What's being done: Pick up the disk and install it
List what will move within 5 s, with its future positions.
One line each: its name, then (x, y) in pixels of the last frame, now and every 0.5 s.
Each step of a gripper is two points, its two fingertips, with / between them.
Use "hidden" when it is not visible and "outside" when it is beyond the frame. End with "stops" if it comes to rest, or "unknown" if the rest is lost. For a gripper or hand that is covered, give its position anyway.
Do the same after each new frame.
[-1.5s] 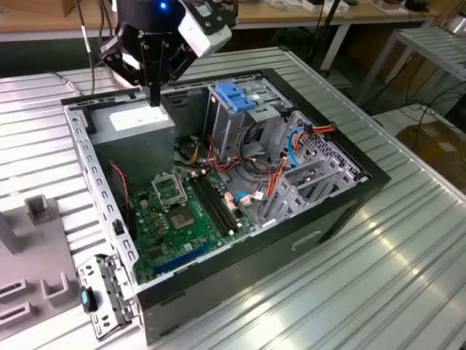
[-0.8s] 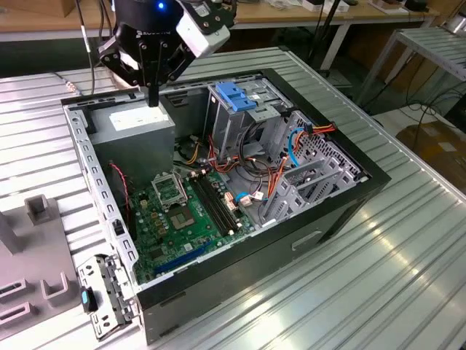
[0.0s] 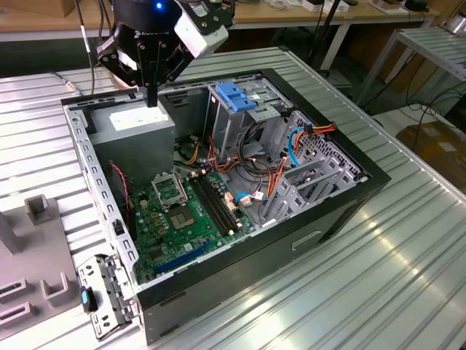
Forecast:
gripper: (155, 106)/(154, 106) (154, 106)/(154, 106) (153, 106)/(152, 106) (152, 106)/(151, 107) (150, 107)/(150, 107) (150, 107)/(149, 107) (149, 107)/(149, 107) (148, 107)/(148, 107) stops

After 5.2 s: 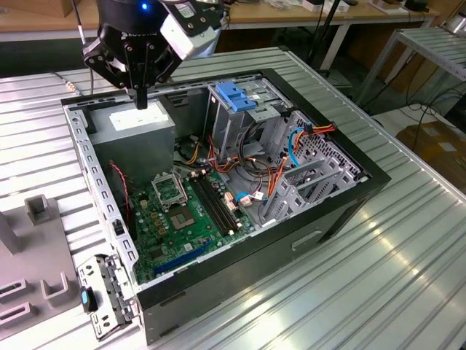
gripper: (145, 108)/(144, 108) (144, 108)/(143, 108) (143, 108)/(142, 109) (142, 109)/(142, 109) (141, 109)/(140, 109) (140, 109)/(139, 109) (139, 109)/(138, 109) (138, 110)/(137, 110) stops

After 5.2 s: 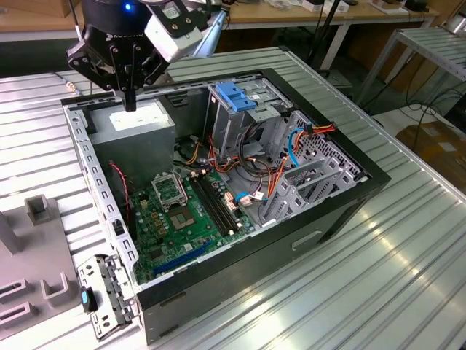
gripper: (134, 110)/(134, 111) (133, 111)/(133, 111) (132, 111)/(132, 111) (131, 111)/(131, 111) (130, 111)/(129, 111) (127, 112)/(127, 112) (124, 113)/(123, 113) (120, 114)/(119, 114) (115, 115)/(114, 115) (111, 116)/(110, 116) (107, 117)/(107, 117)

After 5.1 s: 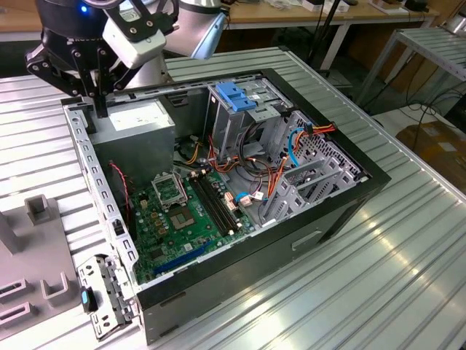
gripper: (106, 117)/(106, 117) (103, 118)/(103, 118) (100, 118)/(100, 118) (97, 119)/(96, 119) (93, 120)/(93, 120) (89, 121)/(89, 121) (86, 122)/(85, 122) (81, 123)/(81, 123) (78, 124)/(78, 124) (75, 125)/(74, 125) (71, 125)/(71, 126)

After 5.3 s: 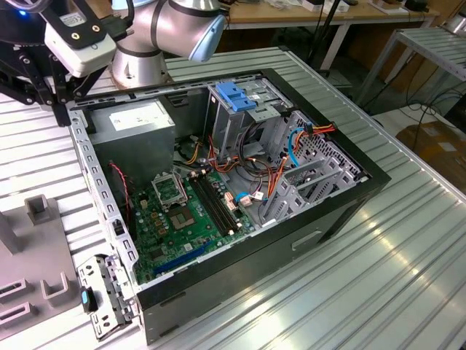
gripper: (70, 126)/(69, 126) (67, 127)/(66, 127) (64, 127)/(63, 127) (60, 128)/(60, 128) (56, 129)/(56, 129) (52, 130)/(52, 130) (48, 131)/(48, 131) (45, 132)/(45, 132) (42, 133)/(41, 133) (39, 133)/(38, 134) (35, 135)/(34, 135)

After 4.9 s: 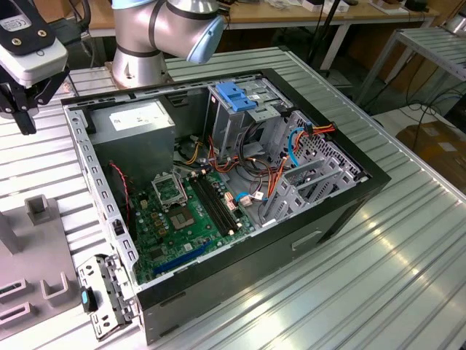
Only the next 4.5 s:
gripper: (35, 134)/(35, 134) (32, 135)/(31, 135) (29, 136)/(28, 136) (25, 137)/(24, 137) (22, 138)/(21, 138) (19, 139)/(19, 139) (16, 139)/(15, 139) (12, 140)/(12, 140) (9, 141)/(8, 141) (5, 142)/(5, 142)

